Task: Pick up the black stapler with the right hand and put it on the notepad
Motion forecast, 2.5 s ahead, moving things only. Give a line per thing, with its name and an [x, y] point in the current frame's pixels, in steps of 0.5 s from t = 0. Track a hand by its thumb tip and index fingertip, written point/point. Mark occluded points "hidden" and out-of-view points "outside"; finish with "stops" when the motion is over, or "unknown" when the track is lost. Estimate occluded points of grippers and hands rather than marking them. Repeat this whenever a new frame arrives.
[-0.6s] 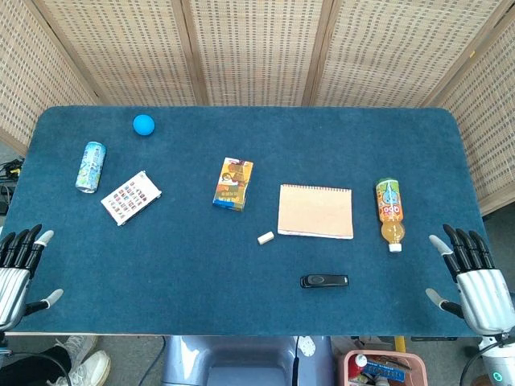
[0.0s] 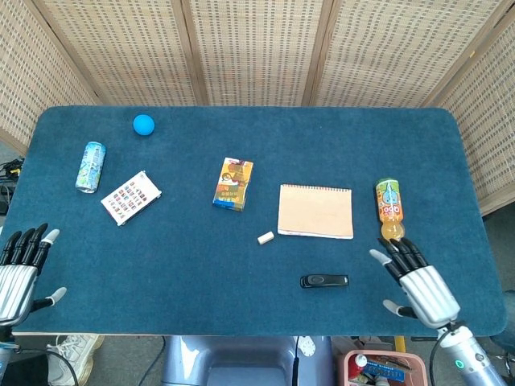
black stapler: [324, 281] [324, 281] [324, 281] [316, 270] [299, 216] [301, 210]
left robot hand: [64, 289]/[58, 231] [64, 285]/[56, 227] [62, 282]/[53, 224] [64, 282]/[56, 224] [63, 277]/[53, 219] [61, 275]/[50, 216]
right robot hand: [385, 302]/[372, 252] [343, 305]/[322, 265] [337, 287]/[329, 270] [330, 277]/[324, 261] [311, 223]/[305, 206] [310, 214]/[300, 188]

